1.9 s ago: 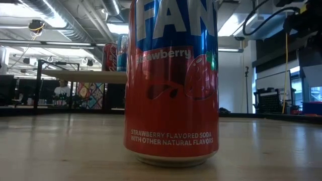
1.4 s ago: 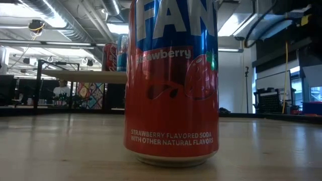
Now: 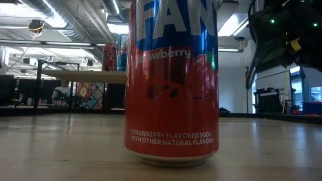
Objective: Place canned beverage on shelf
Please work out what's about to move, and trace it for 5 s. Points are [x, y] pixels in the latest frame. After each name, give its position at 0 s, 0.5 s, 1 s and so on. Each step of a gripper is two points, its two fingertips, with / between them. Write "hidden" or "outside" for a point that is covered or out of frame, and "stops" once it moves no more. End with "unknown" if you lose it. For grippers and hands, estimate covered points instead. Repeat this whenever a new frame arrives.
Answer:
red Coca-Cola can: hidden hidden [222, 74] [212, 83] hidden hidden hidden hidden hidden hidden hidden
robot's left gripper: outside outside outside outside outside outside [174, 17]/outside [191, 49]/[212, 35] [191, 75]/[214, 67] [188, 80]/[207, 73] [155, 25]/[167, 11]
robot's right gripper: outside [271, 51]/[267, 59] [212, 63]/[213, 69] [206, 74]/[209, 79] [197, 62]/[202, 76] [225, 2]/[216, 20] outside/[271, 26] outside/[293, 29] outside/[290, 29] outside/[288, 28] [285, 9]/[268, 27]

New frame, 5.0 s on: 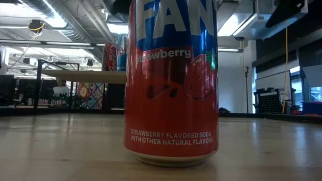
red Coca-Cola can: hidden [104, 11] [95, 29] [106, 53] stops
strawberry Fanta can: [172, 76] [172, 76] [172, 76] [172, 76] [172, 76] [172, 76] [172, 76] [172, 76] [172, 76] [172, 76] [160, 54]
robot's left gripper: [155, 25]/[167, 11] [111, 2]/outside [99, 20]/[104, 15] [108, 47]/[114, 42] [107, 49]/[114, 44] [107, 31]/[114, 23] [111, 6]/outside outside outside outside [173, 63]/[212, 20]
robot's right gripper: [285, 9]/[268, 27] [248, 16]/[245, 32] [226, 23]/[231, 36] [224, 25]/[230, 39] [223, 28]/[229, 42] [223, 30]/[229, 43] [216, 20]/[220, 36] outside/[230, 11] outside outside outside

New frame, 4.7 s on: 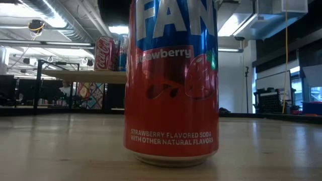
strawberry Fanta can: [172, 76] [151, 39] [131, 1] [86, 0] [62, 14] [74, 29] [87, 44] [88, 50] [89, 56] stops
robot's left gripper: [180, 33]/outside [170, 61]/[200, 30] outside outside [65, 11]/[73, 4] [75, 20]/[85, 18] [88, 40]/[95, 36] [94, 52]/[99, 49] [94, 56]/[100, 52] [93, 35]/[103, 28] [95, 16]/[104, 1]
robot's right gripper: outside outside outside outside/[232, 21] [218, 18]/[218, 37] [210, 30]/[209, 46] [214, 32]/[210, 48] [216, 34]/[212, 50] [216, 34]/[212, 50] [212, 44]/[212, 55] [183, 78]/[186, 82]

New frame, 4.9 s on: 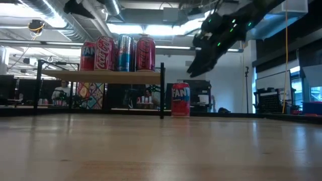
strawberry Fanta can: [181, 100] [179, 100] [173, 86] [167, 73] [145, 79] [134, 89] [135, 94] [135, 94] [135, 94] [135, 94] [135, 88]
robot's left gripper: [95, 18]/[104, 5] [96, 15]/outside [98, 13]/outside [95, 3]/outside [93, 6]/outside [91, 4]/outside [93, 5]/outside [110, 13]/outside [133, 47]/[140, 30] [134, 67]/[144, 54] [136, 93]/[147, 88]
robot's right gripper: [187, 71]/[191, 76] [177, 89]/[181, 91] [181, 85]/[183, 87] [173, 57]/[173, 64] [145, 60]/[148, 68] [131, 72]/[136, 78] [132, 69]/[137, 79] [183, 39]/[180, 54] [238, 34]/[228, 54] [248, 31]/[235, 53] [246, 33]/[235, 53]

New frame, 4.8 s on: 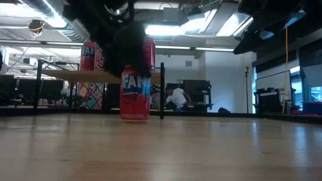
strawberry Fanta can: [135, 94] [135, 80] [104, 28] [89, 36] [78, 44] [79, 49] [80, 53] stops
robot's left gripper: [138, 84]/[150, 76] [136, 82]/[146, 74] [108, 30]/[114, 16] [83, 26]/[88, 20] [83, 46]/[86, 42] [85, 52]/[90, 49] [89, 33]/[96, 27] outside outside outside [95, 17]/[95, 17]
robot's right gripper: [247, 32]/[235, 53] [245, 33]/[234, 53] [233, 32]/[228, 51] [222, 33]/[223, 52] [221, 35]/[223, 54] [220, 34]/[224, 54] [220, 34]/[224, 54] [210, 5]/[210, 22] [234, 11]/[233, 13] [248, 17]/[245, 21] [256, 29]/[253, 32]

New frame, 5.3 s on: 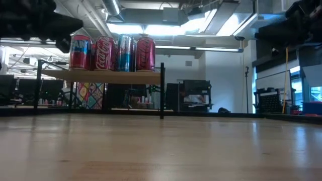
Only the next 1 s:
robot's left gripper: [83, 22]/[83, 22] [78, 39]/[78, 39] [77, 39]/[77, 39]
robot's right gripper: [258, 33]/[255, 36] [255, 48]/[252, 52] [254, 50]/[251, 53]

